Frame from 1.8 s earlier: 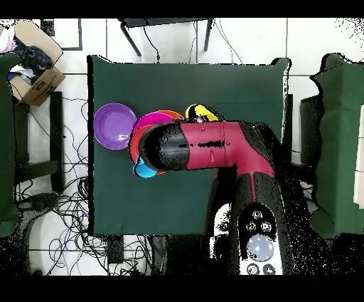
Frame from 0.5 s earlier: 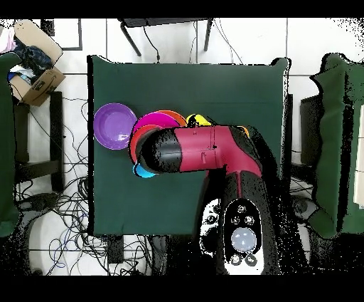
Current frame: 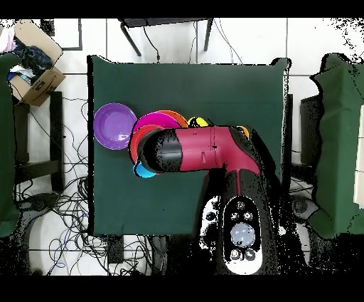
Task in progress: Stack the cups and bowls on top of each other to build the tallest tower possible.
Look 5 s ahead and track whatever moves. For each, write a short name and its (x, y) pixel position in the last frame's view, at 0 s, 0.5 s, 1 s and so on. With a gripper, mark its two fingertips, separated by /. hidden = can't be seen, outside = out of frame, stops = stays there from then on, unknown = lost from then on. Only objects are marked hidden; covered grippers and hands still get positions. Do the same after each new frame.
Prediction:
yellow cup: (198, 129) (196, 129) (195, 131) (197, 132) (196, 133) (194, 135) (194, 139) (197, 148) (204, 159) (219, 169) (240, 177)
gripper: (193, 138)/(193, 138) (190, 138)/(190, 138) (189, 141)/(189, 141) (192, 142)/(192, 142) (191, 143)/(191, 143) (186, 144)/(186, 144) (183, 147)/(183, 147) (175, 150)/(186, 146) (176, 151)/(187, 146) (179, 147)/(191, 143) (179, 147)/(191, 143)

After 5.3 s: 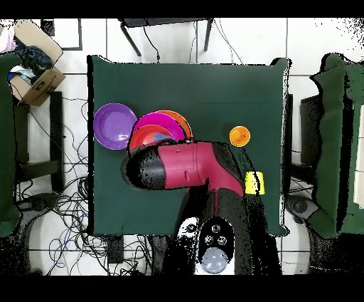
yellow cup: (255, 183) (295, 185) hidden hidden hidden hidden hidden hidden hidden hidden hidden
gripper: (184, 146)/(196, 142) (214, 142)/(227, 140) (236, 142)/(249, 139) (212, 124)/(223, 117) (185, 113)/(194, 103) (188, 114)/(196, 104) (200, 111)/(208, 101) (218, 101)/(224, 89) (232, 94)/(237, 82) (235, 96)/(239, 84) (236, 98)/(241, 86)

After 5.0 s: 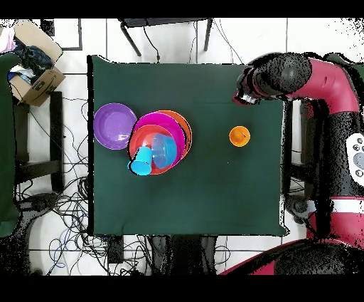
gripper: (236, 97)/(241, 86) (244, 96)/(248, 85) (249, 99)/(254, 88) (249, 102)/(253, 91) (247, 104)/(251, 92) (245, 108)/(248, 97) (242, 116)/(246, 105) (240, 118)/(243, 108) (239, 121)/(242, 111) (244, 120)/(247, 109) (242, 120)/(246, 109)

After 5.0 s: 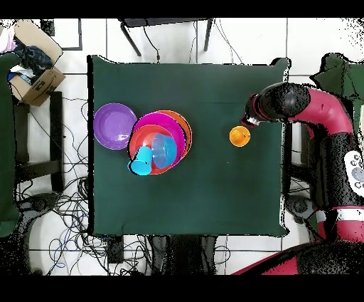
gripper: (242, 120)/(246, 109) (238, 122)/(241, 112) (237, 123)/(241, 113) (238, 124)/(241, 114) (239, 126)/(243, 116) (241, 126)/(244, 116) (247, 128)/(250, 118) (252, 129)/(256, 118) (252, 129)/(255, 119) (248, 132)/(251, 121) (244, 134)/(248, 124)

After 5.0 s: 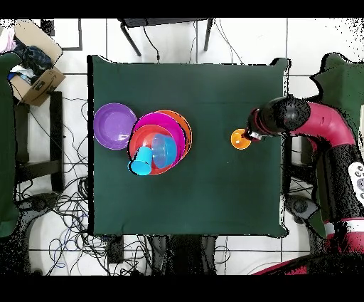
orange cup: (241, 139) (241, 139) (240, 139) (235, 137) (231, 136) (235, 138) (236, 138) (222, 138) (194, 139) (182, 138) (173, 136)
gripper: (244, 135)/(248, 124) (243, 136)/(247, 126) (237, 137)/(240, 127) (231, 134)/(233, 128) (230, 129)/(230, 129) (232, 132)/(232, 132) (240, 130)/(240, 130) (224, 129)/(224, 129) (196, 130)/(196, 130) (185, 126)/(185, 126) (183, 124)/(183, 124)

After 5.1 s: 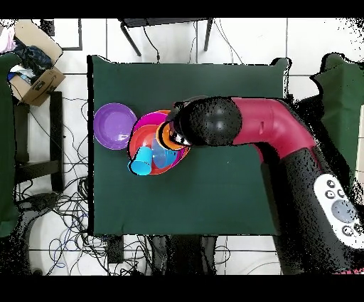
orange cup: (171, 136) (150, 133) (147, 123) (146, 124) (141, 136) (143, 141) stops
gripper: (179, 124)/(179, 124) (158, 122)/(158, 122) (157, 111)/(157, 111) (155, 111)/(155, 111) (148, 125)/(148, 125) (149, 131)/(149, 131) (152, 131)/(152, 131) (151, 133)/(151, 133) (149, 134)/(149, 134) (149, 136)/(149, 135) (148, 142)/(154, 131)

